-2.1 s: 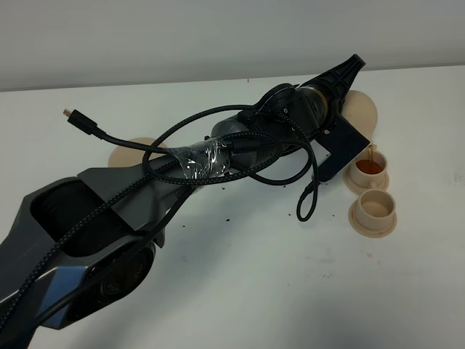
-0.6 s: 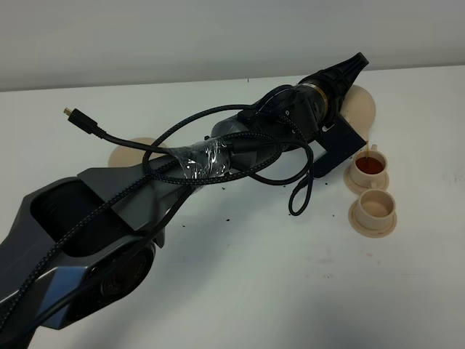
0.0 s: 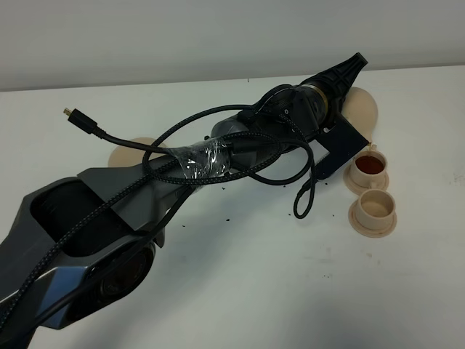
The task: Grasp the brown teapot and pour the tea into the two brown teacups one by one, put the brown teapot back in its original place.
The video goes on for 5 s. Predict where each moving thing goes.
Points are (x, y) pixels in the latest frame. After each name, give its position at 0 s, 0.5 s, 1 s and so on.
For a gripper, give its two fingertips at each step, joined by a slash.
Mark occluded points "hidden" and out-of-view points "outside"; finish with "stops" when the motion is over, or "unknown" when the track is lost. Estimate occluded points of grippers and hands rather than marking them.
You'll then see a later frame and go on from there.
brown teapot: (352, 112) (349, 117) (346, 123) (344, 113) (318, 138) (306, 156) (309, 162) (314, 171) (319, 181) (323, 186) (325, 182)
black robot gripper: (326, 100)/(332, 92) (322, 106)/(328, 99) (318, 114)/(324, 107) (313, 111)/(317, 103) (287, 144)/(288, 136) (275, 165)/(274, 157) (279, 172)/(278, 164) (282, 178)/(281, 170) (285, 186)/(284, 178) (288, 190)/(288, 181) (291, 187)/(292, 178)

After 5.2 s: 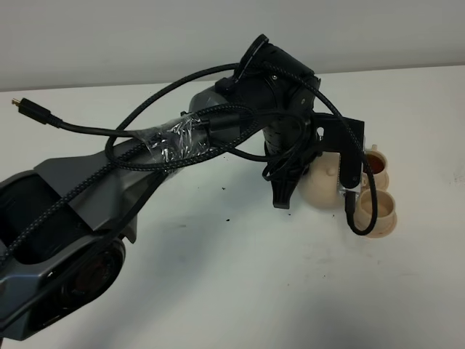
brown teapot: (326, 180) (325, 181) (334, 182) (335, 179) (336, 177) (336, 176) (336, 176) hidden hidden hidden (341, 173)
black robot gripper: (293, 185)/(294, 177) (291, 184)/(292, 175) (299, 184)/(301, 175) (300, 178)/(301, 169) (300, 173)/(303, 164) (301, 168)/(304, 160) (301, 166)/(305, 158) (302, 165)/(306, 157) (305, 164)/(309, 156) (306, 161)/(311, 153) (307, 158)/(312, 151)

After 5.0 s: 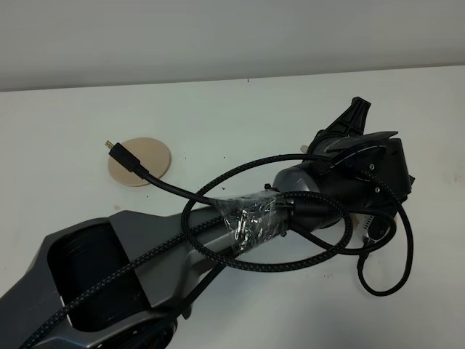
brown teapot: (341, 173) (342, 172) (344, 171) (346, 172) (346, 173) (346, 172) (346, 172) (348, 172) (348, 171) (349, 169) (350, 168)
black robot gripper: (307, 158)/(312, 151) (307, 155)/(313, 148) (312, 153)/(318, 146) (314, 153)/(320, 146) (314, 154)/(320, 147) (314, 153)/(320, 146) (315, 152)/(320, 145) (317, 152)/(323, 145) (316, 151)/(322, 144) (319, 147)/(325, 141) (323, 145)/(329, 139)

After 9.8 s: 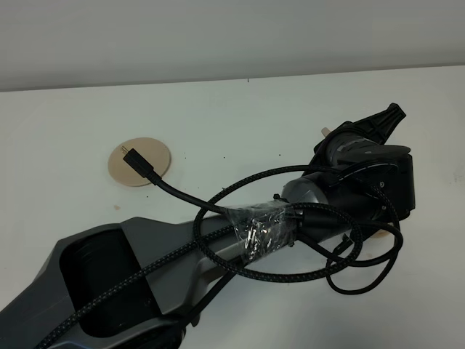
brown teapot: (351, 168) (353, 167) (353, 167) (353, 167) (353, 167) (353, 167) (352, 169) (350, 175) (349, 183) (337, 192) (326, 196)
black robot gripper: (325, 143)/(331, 137) (329, 141)/(336, 136) (330, 141)/(337, 136) (331, 140)/(338, 135) (331, 140)/(338, 135) (331, 141)/(338, 136) (328, 144)/(335, 139) (320, 157)/(325, 150) (312, 179)/(315, 170) (299, 199)/(299, 190) (289, 205)/(288, 196)

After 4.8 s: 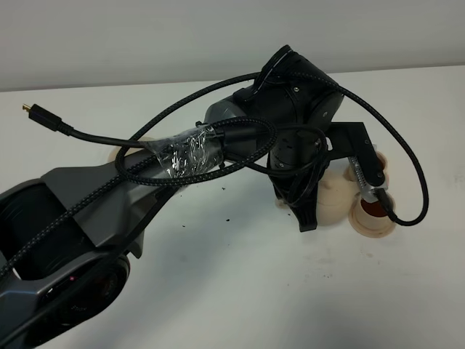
brown teapot: (329, 196) (324, 196) (317, 190) (267, 145) (203, 138) (143, 154) (124, 151) (131, 149) (135, 148) stops
black robot gripper: (293, 205)/(291, 196) (287, 204)/(286, 196) (282, 198)/(280, 190) (242, 162)/(236, 157) (185, 157)/(175, 153) (127, 174)/(118, 171) (109, 174)/(100, 171) (117, 174)/(108, 170) (122, 172)/(114, 168) (124, 174)/(116, 169) (124, 175)/(116, 171)

